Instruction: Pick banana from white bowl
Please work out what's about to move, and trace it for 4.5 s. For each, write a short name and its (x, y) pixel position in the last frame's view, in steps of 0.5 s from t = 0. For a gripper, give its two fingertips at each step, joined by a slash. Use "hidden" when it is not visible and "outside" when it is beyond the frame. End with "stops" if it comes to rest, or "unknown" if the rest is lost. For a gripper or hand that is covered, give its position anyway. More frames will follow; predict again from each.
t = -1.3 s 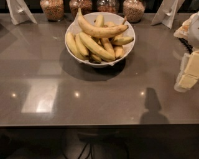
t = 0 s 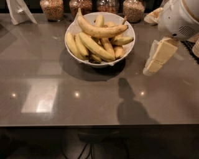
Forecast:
robot gripper: (147, 74)/(145, 20) (137, 67)/(135, 13) (126, 61)/(124, 7) (118, 55)/(116, 4) (113, 50)/(110, 9) (107, 45)/(105, 13) (104, 43)/(102, 18) (102, 41)/(100, 23) (101, 39)/(99, 26) (102, 37)/(100, 23)

